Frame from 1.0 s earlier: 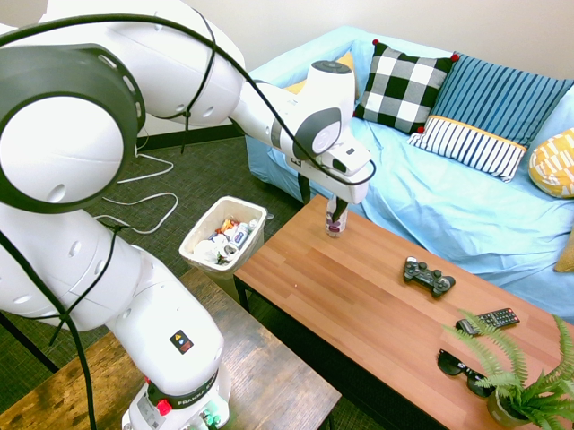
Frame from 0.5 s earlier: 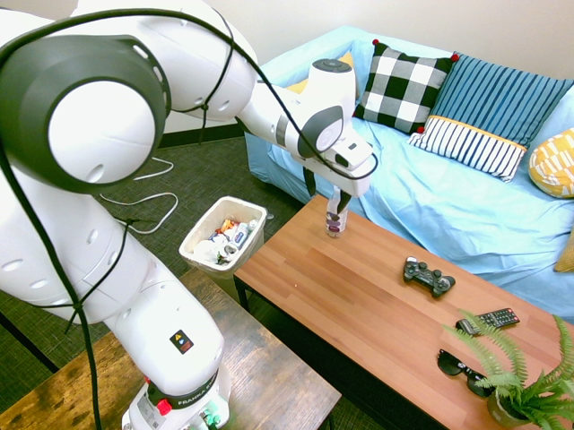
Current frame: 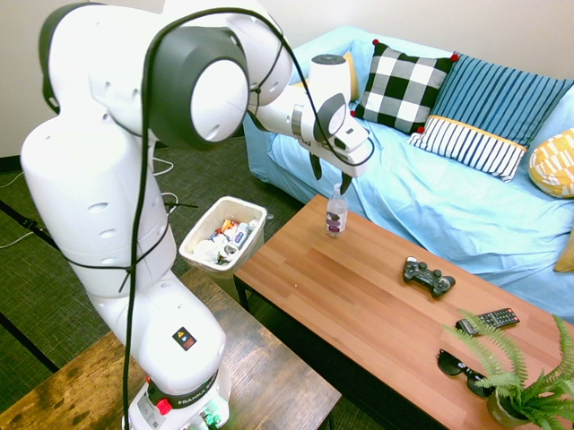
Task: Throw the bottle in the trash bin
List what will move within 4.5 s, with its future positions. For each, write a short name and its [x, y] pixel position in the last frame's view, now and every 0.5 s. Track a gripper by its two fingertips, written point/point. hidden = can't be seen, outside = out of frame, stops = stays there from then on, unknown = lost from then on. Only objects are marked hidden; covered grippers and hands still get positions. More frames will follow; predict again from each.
clear plastic bottle with purple label: [336, 212] [336, 212] [336, 212] [336, 212] [336, 212] [337, 210] [338, 201] [270, 186] [235, 187] [237, 191]
gripper: [343, 193]/[321, 179] [350, 198]/[330, 185] [351, 204]/[331, 192] [350, 202]/[332, 189] [350, 204]/[333, 192] [346, 202]/[337, 195] [342, 186]/[335, 181] [271, 170]/[263, 167] [230, 173]/[223, 171] [233, 177]/[226, 175]

